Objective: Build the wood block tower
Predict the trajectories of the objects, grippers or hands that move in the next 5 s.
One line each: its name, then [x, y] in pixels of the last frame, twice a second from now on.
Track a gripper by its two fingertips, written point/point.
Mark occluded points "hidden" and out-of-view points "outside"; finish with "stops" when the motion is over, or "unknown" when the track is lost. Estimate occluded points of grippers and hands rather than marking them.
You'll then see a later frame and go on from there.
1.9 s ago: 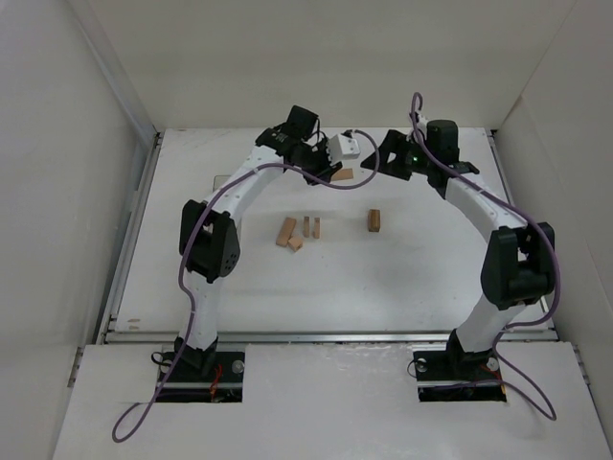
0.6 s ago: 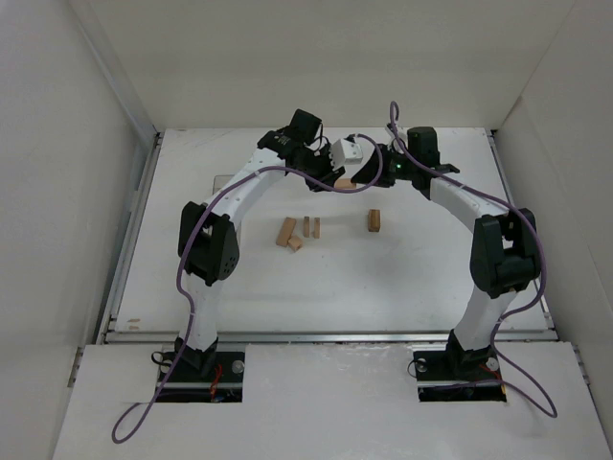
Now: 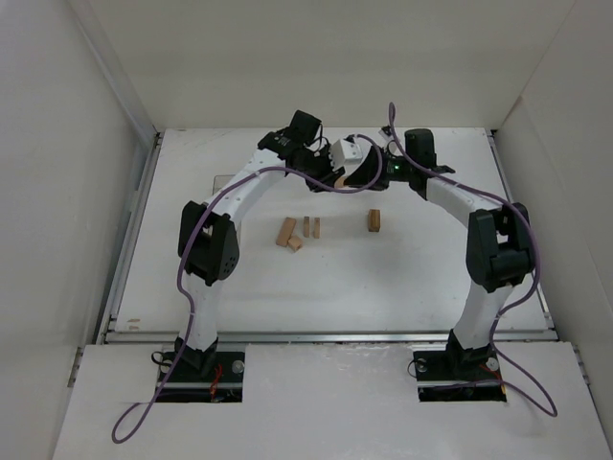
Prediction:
thin light wood block: [345, 183] hidden [345, 207] [341, 215] [332, 227] stops
robot's left gripper: [333, 183]/[334, 189] [329, 171]/[338, 200] [281, 143]/[305, 166] [225, 156]/[260, 162] [204, 160]/[240, 159] [201, 160]/[238, 159] [201, 161]/[237, 160] [201, 162]/[238, 161] [205, 162]/[241, 161] [248, 189]/[279, 196] [267, 218]/[292, 226]
robot's right gripper: [344, 183]/[348, 185] [347, 181]/[349, 182] [345, 189]/[350, 189] [344, 216]/[348, 216] [332, 227]/[337, 227] [328, 227]/[333, 227] [328, 227]/[332, 227] [326, 227]/[334, 227] [326, 223]/[335, 224] [331, 207]/[345, 208] [351, 201]/[365, 203]

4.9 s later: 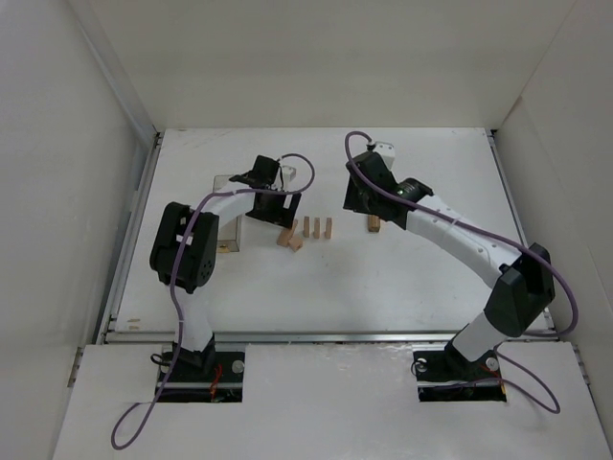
long light wood plank: [286, 231] [287, 232] [287, 232] [284, 228] [276, 215] hidden hidden hidden hidden [319, 218] [319, 218]
robot's left gripper: [266, 219]/[291, 227] [273, 221]/[297, 230] [277, 226]/[299, 235] [279, 228]/[291, 233] [274, 224]/[281, 228] [297, 168]/[300, 177] [318, 198]/[317, 208] [320, 214]/[319, 223] stops
robot's right gripper: [349, 200]/[363, 202] [356, 203]/[370, 206] [361, 201]/[375, 204] [363, 203]/[377, 206] [365, 200]/[379, 203] [376, 191]/[390, 193] [390, 192]/[403, 195] [388, 198]/[401, 200] stops

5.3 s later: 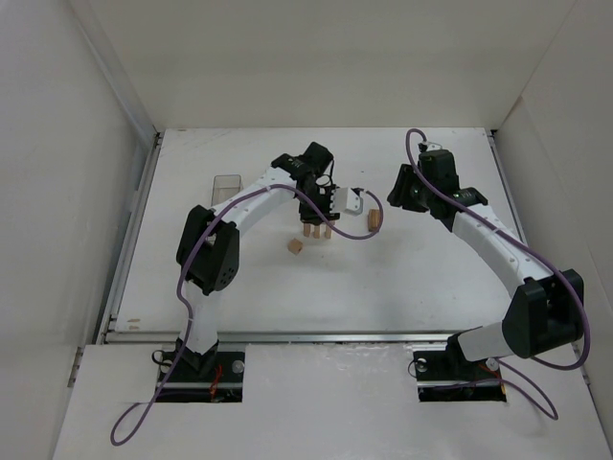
dark brown wood block: [374, 220] [374, 220] [374, 220] [374, 220] [374, 220] [374, 220] [375, 219] [377, 219] [374, 205] [369, 180] [350, 187]
robot's left gripper: [321, 216]/[320, 224] [320, 217]/[319, 226] [320, 217]/[319, 225] [320, 213]/[319, 228] [320, 199]/[320, 215] [294, 177]/[302, 193] [292, 185]/[301, 200] [292, 184]/[301, 199] [292, 184]/[301, 199] [294, 179]/[299, 196] [326, 169]/[319, 200]
robot's right gripper: [389, 197]/[402, 200] [389, 197]/[402, 200] [389, 197]/[401, 200] [388, 198]/[401, 200] [387, 198]/[401, 201] [370, 214]/[384, 215] [370, 218]/[385, 218] [373, 221]/[388, 221] [372, 221]/[381, 220] [365, 189]/[374, 184] [346, 197]/[351, 186]

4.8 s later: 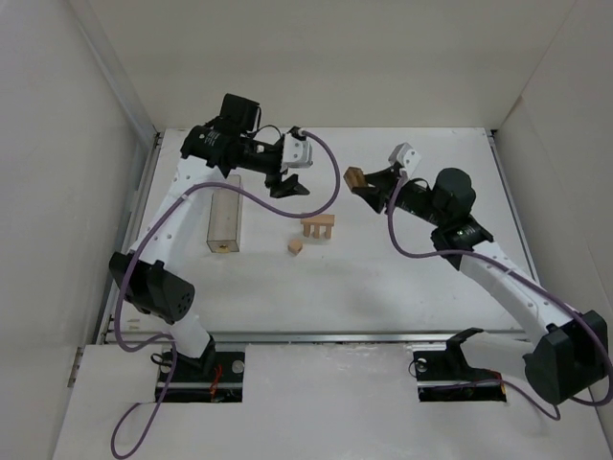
dark brown wood block: [355, 178] [345, 191] [337, 195] [333, 196] [313, 196] [318, 206] stops
robot's left gripper: [313, 165]/[311, 192] [339, 177]/[331, 207] [338, 183]/[335, 199] [336, 187]/[335, 198] [316, 190]/[316, 200] [322, 202]/[322, 211] [322, 205]/[322, 213] [322, 204]/[322, 212] [322, 204]/[322, 213] [322, 205]/[322, 213] [320, 197]/[320, 221]
robot's right gripper: [352, 187]/[358, 178] [338, 202]/[341, 190] [335, 204]/[338, 192] [331, 214]/[341, 181] [347, 227]/[362, 193] [353, 238]/[366, 203] [354, 239]/[368, 205] stops

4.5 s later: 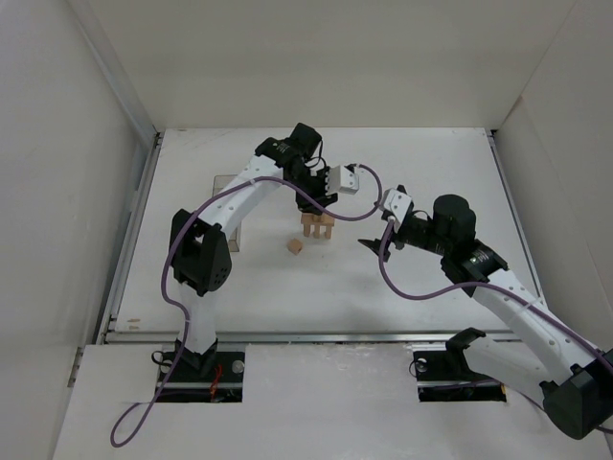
robot's left gripper: [322, 205]/[322, 213] [320, 197]/[320, 221] [299, 168]/[309, 201] [256, 177]/[282, 192] [276, 242]/[296, 260] [283, 241]/[300, 256] [289, 241]/[301, 250] [291, 241]/[301, 249] [285, 237]/[304, 252] [282, 234]/[303, 251] [277, 230]/[298, 250]
robot's right gripper: [357, 239]/[372, 204] [357, 238]/[372, 204] [359, 234]/[376, 201] [368, 197]/[398, 177] [373, 195]/[404, 177] [377, 194]/[410, 177] [377, 195]/[410, 178] [378, 195]/[410, 178] [377, 195]/[410, 178] [374, 198]/[406, 180] [372, 199]/[402, 180]

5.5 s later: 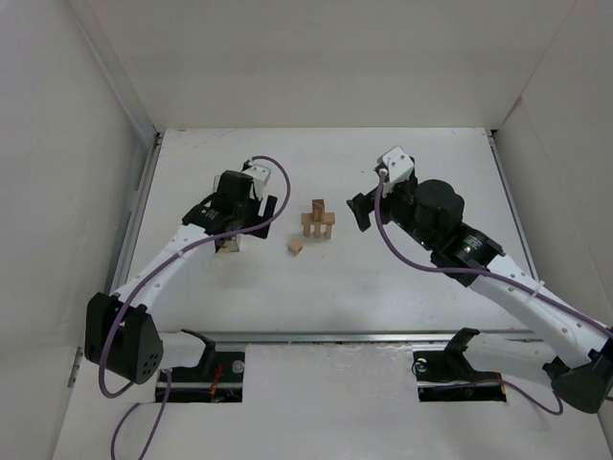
robot's left gripper: [235, 215]/[264, 225] [176, 194]/[216, 198] [150, 201]/[192, 200] [147, 210]/[189, 207] [145, 213]/[186, 209] stops
robot's right gripper: [348, 198]/[380, 175] [383, 147]/[430, 137] [335, 197]/[367, 202] [284, 258]/[306, 266] [292, 239]/[313, 249] [283, 239]/[303, 248] [287, 240]/[306, 248] [291, 242]/[305, 248] [293, 243]/[303, 247] [278, 258]/[289, 258] [276, 201]/[288, 198]

